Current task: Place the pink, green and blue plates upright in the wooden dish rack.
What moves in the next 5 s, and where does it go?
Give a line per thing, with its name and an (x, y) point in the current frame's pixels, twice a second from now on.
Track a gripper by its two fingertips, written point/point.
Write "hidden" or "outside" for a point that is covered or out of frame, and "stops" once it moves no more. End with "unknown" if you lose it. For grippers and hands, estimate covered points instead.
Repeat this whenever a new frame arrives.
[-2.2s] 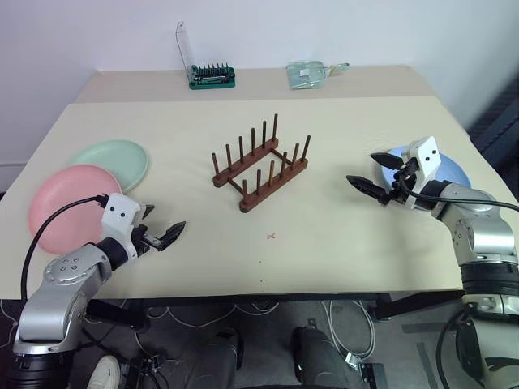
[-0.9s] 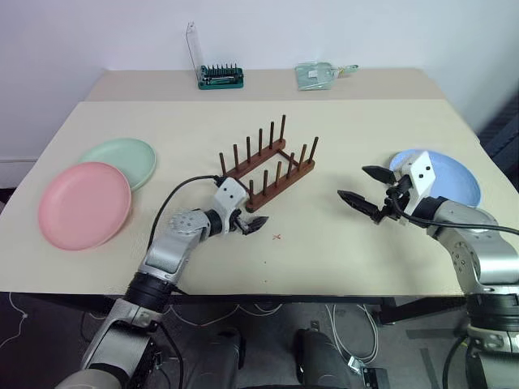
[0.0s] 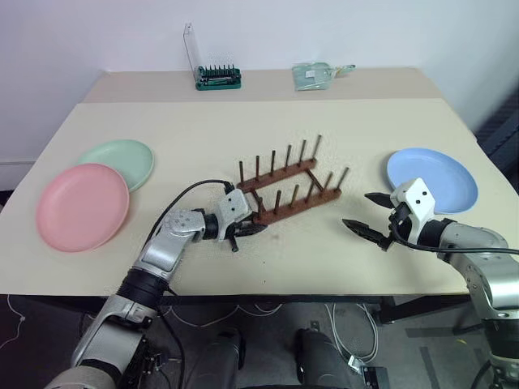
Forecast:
wooden dish rack: (289, 185) (296, 199) (296, 199) (302, 191) (300, 180) stops
pink plate: (78, 209) (78, 209) (78, 209) (78, 209) (78, 209) (78, 209) (78, 209) (79, 208) (94, 185) (169, 123) (264, 83)
left gripper: (261, 216)/(268, 226) (249, 218)/(256, 239) (247, 232)/(252, 246) (260, 226)/(262, 229) (259, 208)/(261, 211) (248, 204)/(251, 206) (68, 181)/(91, 169) (40, 208)/(55, 204) (58, 206)/(65, 211) (119, 129)/(124, 134) (211, 73)/(216, 78)
right gripper: (364, 194)/(341, 220) (369, 200)/(349, 224) (352, 218)/(342, 230) (328, 220)/(326, 223) (329, 208)/(326, 211) (370, 188)/(349, 211) (339, 191)/(321, 223) (324, 192)/(309, 224) (324, 187)/(309, 219) (312, 158)/(296, 195) (280, 123)/(270, 161)

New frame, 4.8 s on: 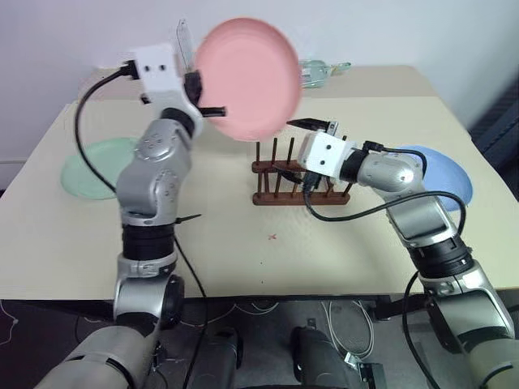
pink plate: (247, 79) (289, 88) (292, 87) (360, 66) (351, 98) (354, 122) (347, 148) (341, 147) stops
green plate: (101, 170) (101, 170) (101, 170) (101, 170) (101, 170) (101, 170) (101, 170) (101, 170) (103, 170) (110, 168) (221, 62)
left gripper: (195, 71)/(200, 76) (237, 75)/(240, 80) (240, 60)/(246, 58) (245, 93)/(275, 107) (293, 134)/(320, 166) (292, 137)/(319, 170) (291, 136)/(320, 167) (191, 90)/(226, 100) (74, 158)/(94, 151) (88, 188)/(91, 194) (172, 65)/(177, 70)
right gripper: (286, 122)/(272, 166) (271, 123)/(267, 154) (281, 130)/(282, 138) (354, 87)/(348, 93) (358, 99)/(350, 101) (361, 112)/(354, 113) (369, 97)/(362, 97) (369, 62)/(336, 89) (280, 121)/(262, 157) (284, 135)/(267, 167) (282, 106)/(262, 152)

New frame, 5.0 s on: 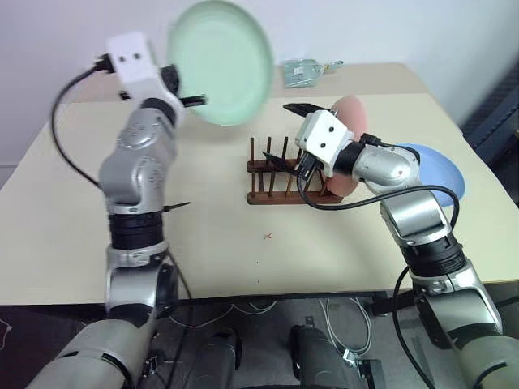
green plate: (221, 62) (275, 56) (279, 65) (280, 64) (287, 80) (292, 110) (298, 139) (301, 147) stops
blue plate: (425, 177) (425, 177) (425, 177) (425, 177) (425, 177) (425, 177) (425, 177) (425, 177) (425, 177) (420, 173) (442, 156)
left gripper: (172, 65)/(177, 70) (221, 58)/(225, 64) (232, 55)/(236, 60) (105, 49)/(132, 26) (132, 111)/(162, 103) (177, 156)/(202, 163) (222, 202)/(243, 222) (227, 204)/(247, 226) (233, 206)/(252, 229) stops
right gripper: (282, 106)/(262, 152) (276, 97)/(264, 143) (274, 113)/(276, 121) (271, 109)/(272, 118) (278, 107)/(275, 113) (285, 115)/(280, 118) (292, 123)/(285, 124) (313, 106)/(280, 124) (429, 115)/(391, 142) (405, 191)/(387, 207) (418, 169)/(414, 175)

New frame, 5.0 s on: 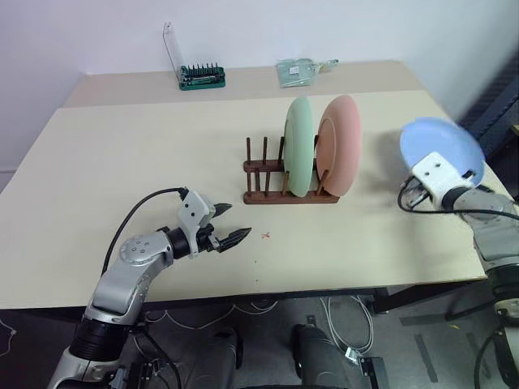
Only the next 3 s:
blue plate: (442, 156) (354, 8) (251, 98) (254, 123) (258, 144) (259, 148) (259, 148)
left gripper: (233, 205)/(252, 228) (228, 202)/(248, 224) (201, 199)/(223, 217) (202, 198)/(224, 217) (203, 198)/(225, 217) (208, 200)/(229, 220) (195, 198)/(217, 215)
right gripper: (418, 169)/(414, 175) (352, 0)/(345, 3) (251, 83)/(245, 84) (264, 85)/(247, 88) (281, 82)/(250, 84) (391, 117)/(359, 142) (395, 169)/(367, 190)

